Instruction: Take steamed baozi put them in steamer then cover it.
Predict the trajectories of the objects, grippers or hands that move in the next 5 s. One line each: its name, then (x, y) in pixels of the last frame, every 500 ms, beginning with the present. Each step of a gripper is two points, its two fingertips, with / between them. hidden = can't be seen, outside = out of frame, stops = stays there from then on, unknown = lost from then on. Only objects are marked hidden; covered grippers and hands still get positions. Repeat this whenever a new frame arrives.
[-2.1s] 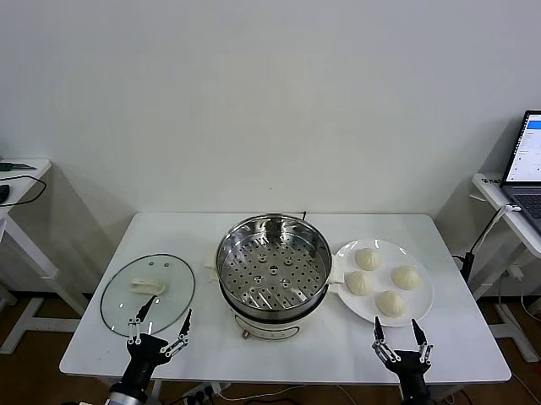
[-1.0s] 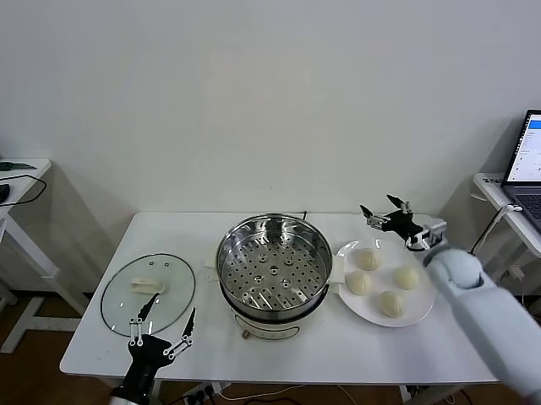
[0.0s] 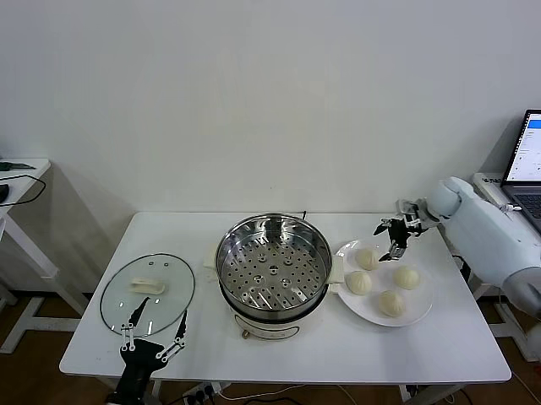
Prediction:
white baozi: (367, 259) (367, 259) (367, 259) (364, 248) (349, 235) (318, 238) (287, 240) (273, 242) (270, 244) stops
robot's left gripper: (145, 297)/(185, 310) (142, 301)/(182, 313) (140, 301)/(180, 312) (138, 300)/(179, 311) (136, 297)/(178, 308) (132, 298)/(175, 308) stops
robot's right gripper: (377, 238)/(383, 264) (370, 243)/(378, 268) (366, 248)/(374, 270) (362, 238)/(370, 257) (320, 194)/(339, 213) (280, 223)/(306, 232) (265, 241)/(292, 246) (256, 245)/(286, 249) (277, 223)/(307, 238) (350, 228)/(368, 255) (364, 258)/(375, 285)

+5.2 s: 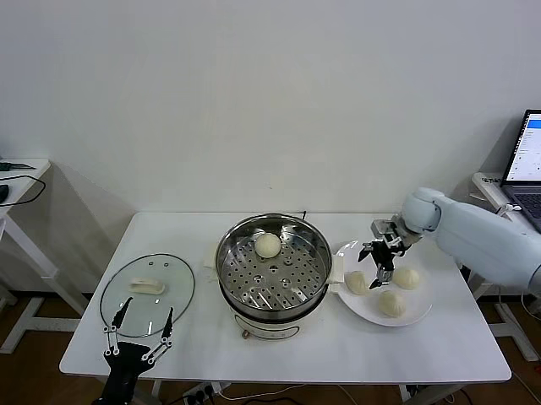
white baozi: (359, 283) (359, 282) (359, 270) (336, 238) (290, 244) (257, 267) (249, 274) stops
robot's left gripper: (129, 298)/(172, 308) (126, 298)/(170, 307) (127, 296)/(170, 305) (130, 293)/(174, 303) (134, 291)/(177, 300) (131, 289)/(175, 297) (131, 289)/(175, 297) (136, 289)/(180, 298) (140, 292)/(183, 301) (134, 296)/(178, 305) (129, 296)/(174, 305)
robot's right gripper: (362, 264)/(372, 291) (359, 271)/(367, 296) (362, 256)/(369, 277) (331, 214)/(343, 236) (277, 239)/(291, 261) (250, 261)/(263, 283) (240, 258)/(257, 285) (291, 230)/(309, 259) (374, 251)/(391, 280) (394, 278)/(409, 308) (393, 289)/(406, 318)

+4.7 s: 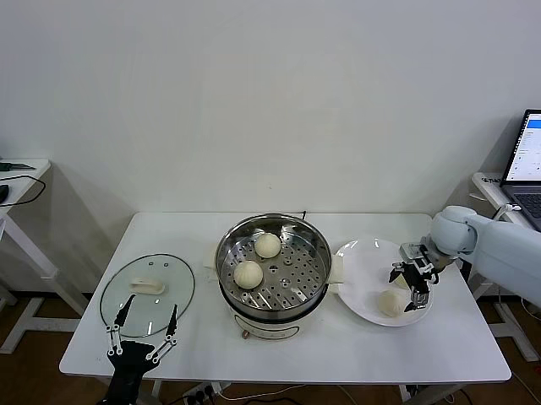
white baozi: (391, 304) (391, 302) (391, 297) (361, 252) (312, 244) (296, 269) (292, 284) (289, 287) stops
robot's left gripper: (131, 295)/(176, 305) (127, 295)/(172, 305) (127, 294)/(172, 303) (127, 292)/(173, 301) (127, 292)/(173, 301) (125, 292)/(171, 301) (124, 292)/(170, 301) (120, 290)/(167, 297) (124, 289)/(170, 296) (127, 289)/(173, 298) (128, 290)/(173, 299)
robot's right gripper: (394, 284)/(408, 313) (391, 290)/(403, 317) (389, 289)/(400, 311) (352, 236)/(368, 257) (294, 237)/(321, 249) (284, 273)/(312, 273) (279, 287)/(307, 281) (273, 292)/(306, 283) (277, 260)/(312, 260) (341, 207)/(363, 234) (401, 236)/(414, 264)

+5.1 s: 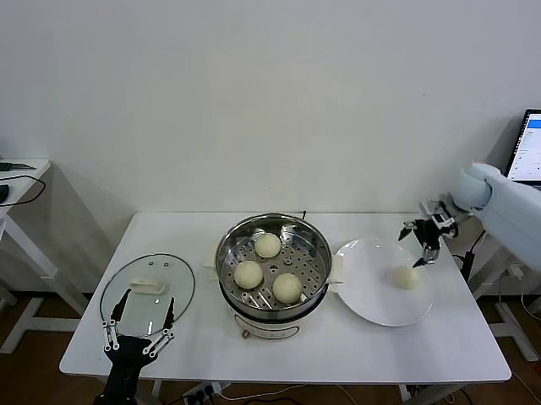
white baozi: (406, 277) (406, 277) (406, 276) (399, 260) (374, 238) (339, 244) (304, 250) (302, 253) (300, 257) stops
robot's left gripper: (127, 290)/(173, 298) (127, 291)/(172, 299) (124, 292)/(170, 300) (123, 291)/(169, 300) (124, 291)/(170, 300) (125, 290)/(170, 300) (122, 289)/(168, 298) (119, 288)/(165, 297) (115, 286)/(162, 295) (116, 281)/(163, 290) (115, 269)/(162, 278)
robot's right gripper: (406, 243)/(419, 270) (407, 260)/(418, 287) (405, 265)/(415, 289) (404, 253)/(413, 274) (358, 210)/(370, 231) (311, 226)/(324, 247) (302, 240)/(315, 260) (299, 248)/(312, 266) (296, 243)/(313, 269) (282, 226)/(296, 256) (310, 143)/(289, 172)

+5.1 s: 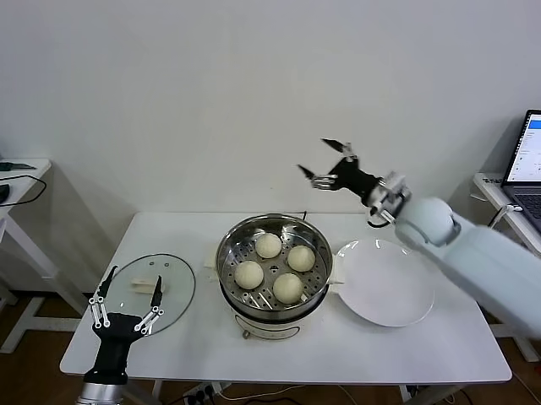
glass lid with cream handle: (147, 294) (147, 294) (147, 294) (147, 294) (147, 294) (147, 294) (147, 294) (147, 294) (147, 294) (141, 276) (153, 247)
robot's left gripper: (113, 267)/(160, 277) (114, 266)/(154, 279) (132, 287)/(150, 306) (132, 276)/(143, 295) (135, 267)/(144, 286) (140, 263)/(148, 282) (142, 259)/(150, 279) (146, 265)/(150, 275) (146, 270)/(148, 273) (135, 252)/(137, 255) (136, 214)/(139, 217)
robot's right gripper: (331, 141)/(305, 165) (388, 196)/(355, 204) (398, 247)/(364, 250) (402, 262)/(368, 264) (402, 265)/(368, 266) (401, 267)/(367, 268) (399, 264)/(364, 265) (402, 258)/(366, 260) (405, 256)/(369, 257) (410, 253)/(374, 254) (424, 253)/(387, 253)

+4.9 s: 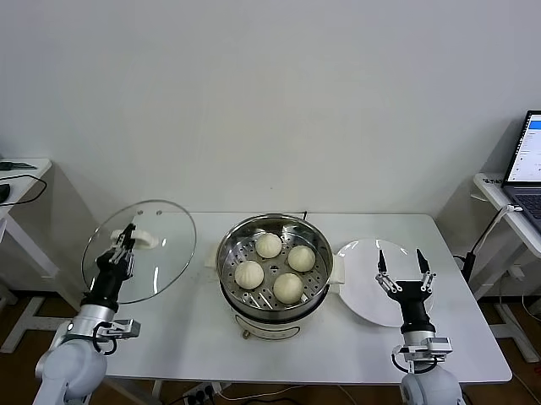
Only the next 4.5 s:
glass lid with cream handle: (139, 251) (191, 235) (243, 242) (260, 251) (271, 257) (273, 259) stops
robot's left gripper: (131, 225)/(133, 228) (174, 200)/(177, 204) (234, 206)/(236, 210) (256, 216)/(257, 220) (269, 221)/(270, 225) (276, 225)/(276, 229) (279, 229)/(279, 233) (279, 230)/(279, 234) (281, 231)/(281, 234) (280, 227)/(280, 238)
robot's right gripper: (420, 251)/(383, 252) (432, 257)/(395, 256) (434, 262)/(397, 260) (432, 264)/(396, 262) (430, 266)/(394, 264) (428, 267)/(392, 265) (427, 266)/(392, 265) (427, 266)/(391, 264) (425, 266)/(390, 264) (422, 268)/(387, 267)

